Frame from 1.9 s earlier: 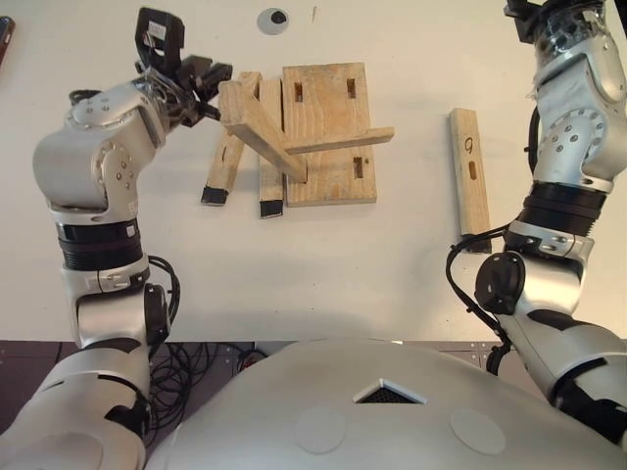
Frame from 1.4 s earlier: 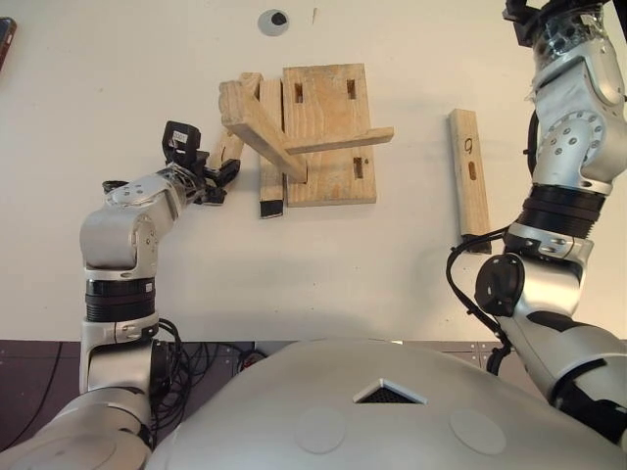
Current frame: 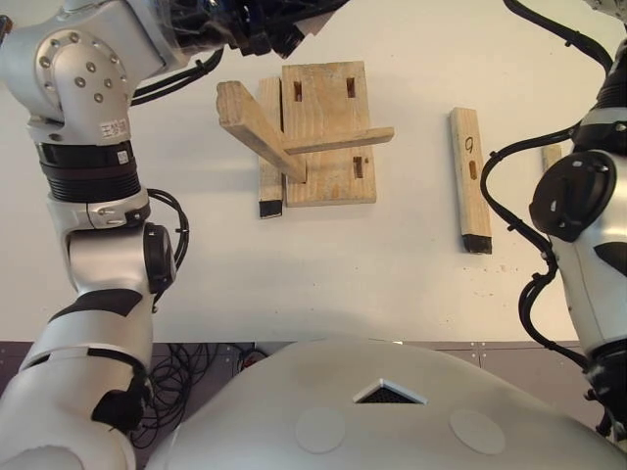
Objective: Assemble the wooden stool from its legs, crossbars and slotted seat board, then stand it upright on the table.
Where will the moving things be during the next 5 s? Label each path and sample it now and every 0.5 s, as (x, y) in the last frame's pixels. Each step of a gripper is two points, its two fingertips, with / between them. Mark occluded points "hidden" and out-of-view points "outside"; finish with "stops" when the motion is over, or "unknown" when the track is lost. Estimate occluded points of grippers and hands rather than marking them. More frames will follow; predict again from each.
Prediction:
slotted wooden seat board: (329, 134) (329, 134) (329, 134) (329, 134) (329, 134) (326, 135) (319, 136) (313, 137) (307, 141) (295, 151) (282, 160)
wooden stool leg: (261, 133) (261, 133) (261, 133) (261, 133) (261, 133) (256, 133) (250, 137) (244, 141) (240, 150) (229, 171) (212, 189)
plain wooden crossbar: (339, 141) (339, 141) (339, 141) (339, 141) (339, 141) (334, 142) (328, 143) (323, 144) (319, 146) (309, 156) (293, 167)
wooden leg with black-taped tip: hidden hidden hidden (438, 70) (444, 84) (439, 96) (427, 101) (416, 106) (405, 110) (388, 116) (367, 121)
wooden leg with black-taped tip: (271, 148) (271, 148) (271, 148) (271, 148) (271, 148) (269, 149) (263, 150) (257, 151) (252, 154) (237, 162) (220, 170)
left gripper: (351, 0)/(358, 0) (338, 0)/(348, 0) outside outside outside outside outside outside (311, 0)/(330, 0) (309, 2)/(336, 2) (273, 43)/(307, 45)
right gripper: outside outside outside (457, 9)/(462, 0) (450, 36)/(452, 23) (432, 86)/(434, 53) (418, 102)/(418, 65) (404, 117)/(402, 77) (393, 129)/(388, 88) (378, 139)/(367, 100) (357, 146)/(342, 109)

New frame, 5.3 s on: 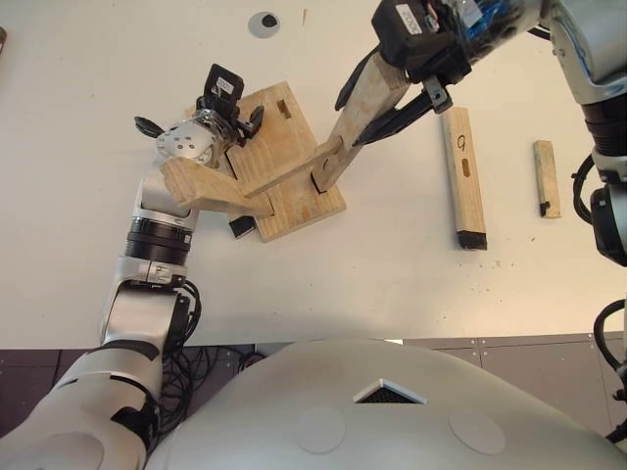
slotted wooden seat board: (282, 162) (279, 163) (283, 163) (286, 163) (287, 163) (288, 164) (289, 164) (323, 145) (337, 130) (328, 125) (318, 121)
wooden stool leg: (213, 191) (208, 191) (209, 192) (213, 192) (215, 193) (219, 195) (220, 196) (254, 149) (263, 113) (246, 104) (230, 96)
plain wooden crossbar: (293, 168) (288, 170) (292, 173) (296, 175) (298, 176) (301, 176) (302, 176) (333, 151) (341, 131) (324, 125) (308, 120)
wooden leg with black-taped tip: (362, 119) (355, 125) (363, 131) (370, 133) (372, 133) (376, 133) (377, 133) (411, 123) (420, 113) (401, 108) (383, 104)
left gripper: (233, 102)/(263, 107) (233, 96)/(260, 99) (220, 89)/(235, 93) (221, 123)/(229, 129) (235, 144)/(241, 149) (245, 136)/(251, 141) (229, 161)/(235, 165) (273, 138)/(278, 143) outside outside outside
right gripper: (353, 146)/(336, 110) (345, 157)/(327, 112) (382, 83)/(374, 59) (370, 84)/(376, 73) (350, 134)/(357, 121) (360, 157)/(362, 148) (362, 167)/(362, 160) (377, 159)/(376, 150) (403, 130)/(404, 121) (423, 91)/(428, 84) (444, 53)/(452, 47)

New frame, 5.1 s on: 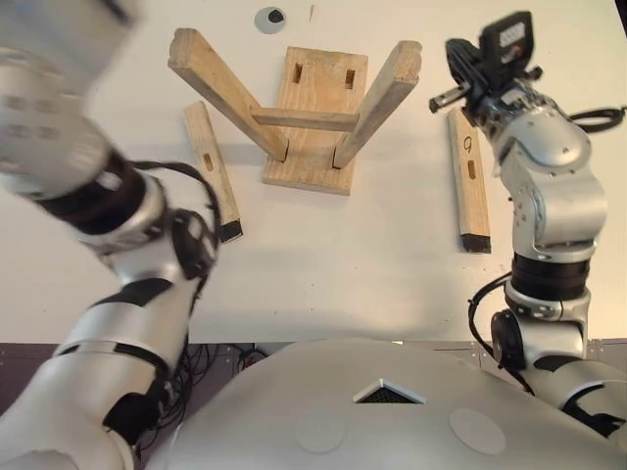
slotted wooden seat board: (316, 120) (325, 136) (333, 157) (338, 161) (333, 158) (334, 152) stops
wooden stool leg: (226, 94) (233, 96) (235, 98) (248, 110) (250, 66) (274, 47) (293, 43) stops
plain wooden crossbar: (305, 118) (296, 100) (278, 73) (285, 82) (298, 55) (324, 39) (342, 33) stops
wooden leg with black-taped tip: (379, 103) (348, 78) (297, 41) (298, 46) (337, 40) (371, 41) (390, 43) stops
wooden crossbar with black tape: hidden hidden (555, 184) (555, 184) (555, 184) (555, 184) (554, 184) (552, 184) (549, 156) (545, 114) hidden
left gripper: outside (234, 46)/(242, 51) (254, 56)/(264, 58) (258, 173)/(265, 178) (271, 164)/(276, 169) (254, 148)/(267, 151) (232, 134)/(251, 135) (220, 125)/(239, 125) (247, 91)/(262, 92) (285, 42)/(296, 46) outside
right gripper: (448, 45)/(457, 39) (352, 84)/(359, 76) (316, 96)/(321, 90) (384, 111)/(389, 105) (374, 138)/(376, 132) (469, 124)/(483, 113) (536, 132)/(555, 121) (529, 163)/(541, 160) (531, 133)/(541, 130) (526, 91)/(537, 86) outside

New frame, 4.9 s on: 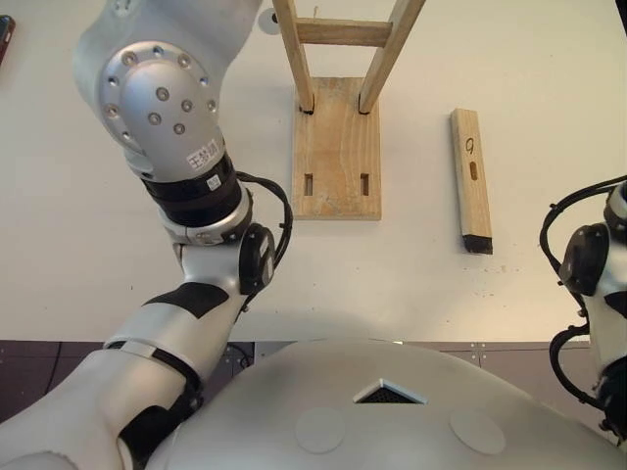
wooden leg with black-taped tip: hidden hidden hidden (211, 173) (211, 173) (211, 173) (211, 173) (211, 168) (214, 140) (217, 128) (218, 127)
wooden crossbar with black tape: hidden hidden hidden hidden (171, 86) (153, 100) (164, 117) (176, 125) (188, 99) (200, 89) (203, 87)
left gripper: outside outside outside outside (132, 38)/(150, 32) (113, 51)/(132, 46) (128, 73)/(145, 69) (145, 85)/(158, 82) (162, 59)/(175, 57) (180, 49)/(192, 49) (208, 115)/(228, 116)

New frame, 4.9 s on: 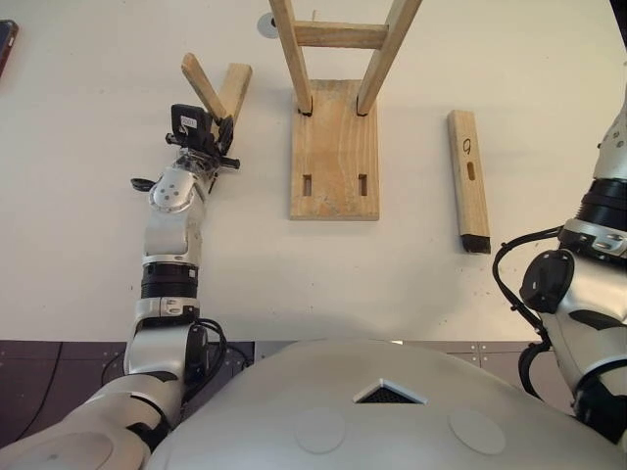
wooden leg with black-taped tip: (218, 127) (212, 111) (197, 70) hidden hidden hidden (446, 4) (449, 24) (437, 96) (434, 105) (437, 105)
wooden crossbar with black tape: (204, 88) (190, 71) (161, 32) hidden hidden hidden hidden hidden (355, 95) (350, 111) (353, 111)
left gripper: (208, 116)/(231, 117) (198, 111)/(216, 113) (174, 105)/(204, 108) (137, 0)/(168, 0) outside (416, 0)/(428, 0) (447, 0)/(462, 0) (300, 5)/(311, 9) (236, 39)/(244, 43) (254, 44)/(262, 48) (256, 46)/(264, 49)
right gripper: outside outside outside outside outside outside outside outside (427, 70)/(432, 44) (418, 97)/(422, 64) (422, 98)/(425, 64)

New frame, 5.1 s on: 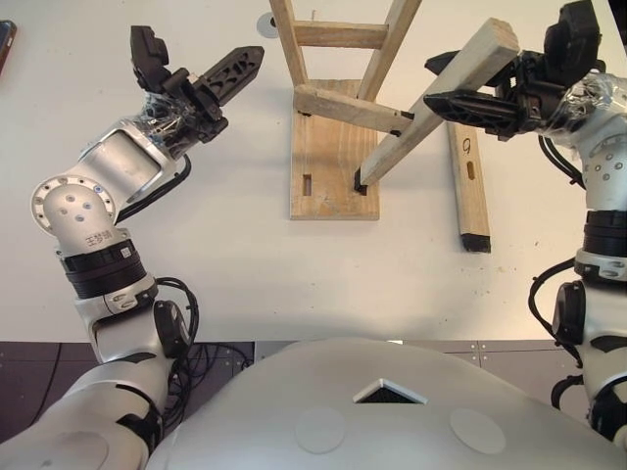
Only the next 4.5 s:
slotted wooden seat board: (336, 149) (336, 149) (337, 149) (325, 144) (314, 139) (312, 140) (309, 140) (313, 138) (330, 134) (337, 131)
wooden stool leg: (293, 43) (293, 43) (293, 43) (276, 40) (259, 38) (255, 39) (249, 39) (257, 37) (298, 27) (311, 22)
plain wooden crossbar: (342, 33) (342, 33) (342, 33) (323, 28) (305, 23) (300, 25) (293, 25) (300, 23) (345, 18) (359, 13)
wooden leg with black-taped tip: (390, 43) (390, 43) (390, 43) (371, 38) (352, 33) (348, 34) (341, 34) (347, 32) (388, 35) (401, 33)
wooden leg with black-taped tip: (438, 105) (446, 107) (445, 117) (426, 119) (409, 109) (402, 99) (390, 104) (381, 111) (395, 118) (404, 116)
wooden crossbar with black tape: (354, 111) (363, 109) (360, 127) (343, 135) (329, 125) (324, 118) (314, 126) (310, 133) (323, 126) (330, 122)
left gripper: (257, 46)/(265, 49) (257, 49)/(265, 52) (262, 55)/(269, 58) (261, 54)/(268, 57) (254, 62)/(262, 63) (255, 89)/(262, 90) (270, 105)/(276, 109) (280, 101)/(286, 104) (308, 93)/(314, 97) (305, 92)/(311, 96)
right gripper: (423, 98)/(425, 65) (435, 104)/(436, 70) (430, 125)/(430, 86) (409, 137)/(408, 95) (394, 127)/(390, 89) (389, 116)/(383, 80) (375, 124)/(370, 88) (365, 131)/(362, 96) (377, 156)/(370, 106) outside

